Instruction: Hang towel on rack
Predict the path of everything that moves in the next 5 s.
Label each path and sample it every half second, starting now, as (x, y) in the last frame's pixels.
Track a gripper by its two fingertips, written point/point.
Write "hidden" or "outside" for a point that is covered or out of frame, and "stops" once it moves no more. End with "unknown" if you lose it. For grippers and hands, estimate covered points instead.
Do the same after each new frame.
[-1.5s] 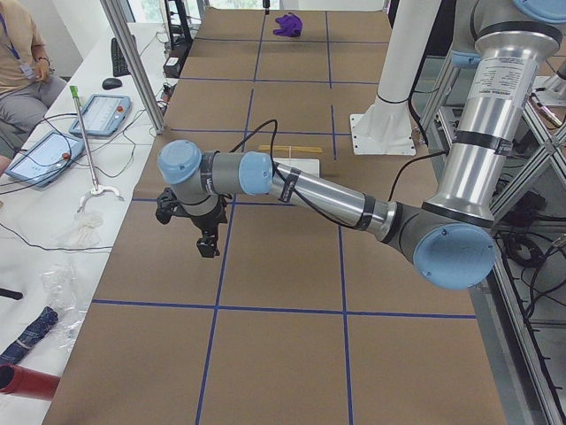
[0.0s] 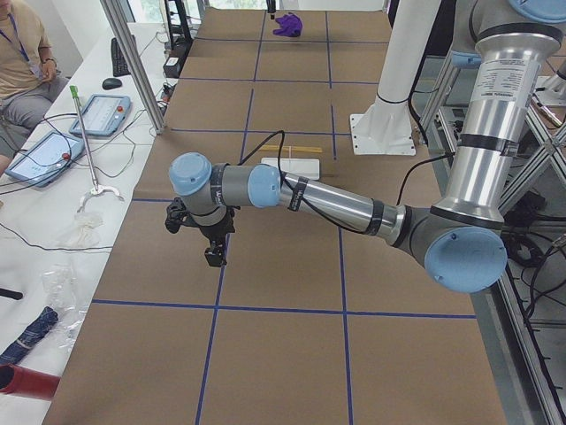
purple towel: (288, 26) (288, 26) (288, 26) (288, 26) (288, 26) (288, 26) (288, 26) (288, 26) (284, 29) (279, 34) (275, 44)
robot's left gripper: (223, 263)/(231, 234) (222, 255)/(230, 226) (221, 253)/(230, 224) (219, 252)/(229, 223) (219, 252)/(229, 223) (219, 251)/(229, 223) (218, 250)/(229, 221) (218, 248)/(228, 219) (217, 242)/(229, 213) (216, 234)/(227, 206) (227, 191)/(230, 165)
robot's right gripper: (273, 19)/(269, 13) (277, 28)/(273, 20) (283, 29)/(281, 21) (295, 29)/(294, 23) (298, 31)/(297, 25) (299, 32)/(298, 27) (299, 32)/(298, 30) (298, 31)/(298, 31) (296, 16)/(296, 16) outside (277, 10)/(278, 10)

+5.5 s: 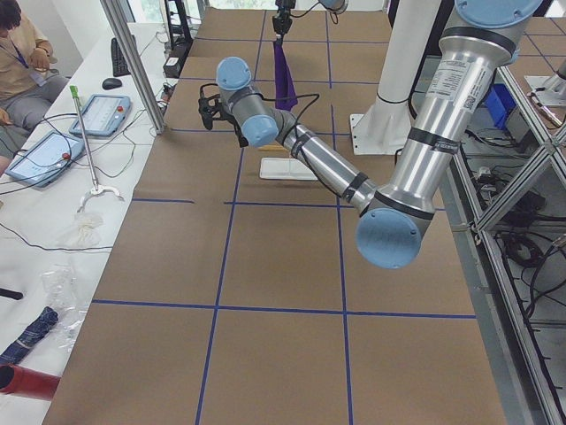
purple towel: (284, 81) (280, 94) (278, 100) (278, 101) (278, 102) (279, 101) (279, 100) (279, 100) (279, 102) (280, 113) (282, 130)
robot's left gripper: (242, 143)/(237, 119) (265, 113)/(250, 92) (269, 94)/(252, 77) (275, 85)/(257, 71) (283, 83)/(264, 70) (286, 79)/(269, 67) (282, 75)/(275, 70) (279, 73)/(278, 73) (280, 73)/(279, 72) (285, 81)/(284, 80) (295, 112)/(295, 111)
robot's right gripper: (279, 47)/(280, 47) (278, 60)/(278, 60) (278, 64)/(278, 64) (277, 63)/(277, 63) (276, 62)/(276, 62) (276, 62)/(276, 62) (276, 62)/(276, 62) (277, 62)/(277, 62) (274, 59)/(280, 60) (272, 43)/(282, 46) (265, 42)/(274, 43)

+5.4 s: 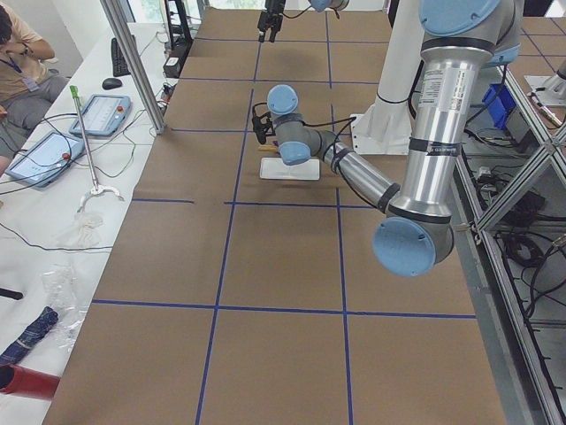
purple towel: (283, 143) hidden hidden hidden (282, 159) stops
robot's left gripper: (288, 139)/(288, 138) (283, 166)/(283, 165) (282, 181)/(279, 171) (278, 186)/(271, 164) (254, 209)/(253, 185) (227, 267)/(237, 240) (226, 301)/(238, 272) (243, 290)/(250, 260) (244, 280)/(251, 250) (239, 275)/(248, 246) (234, 270)/(245, 242)
robot's right gripper: (262, 44)/(271, 44) (258, 50)/(267, 48) (255, 52)/(264, 49) (254, 50)/(262, 45) (260, 41)/(264, 33) (274, 23)/(273, 14) (282, 15)/(279, 8) stops

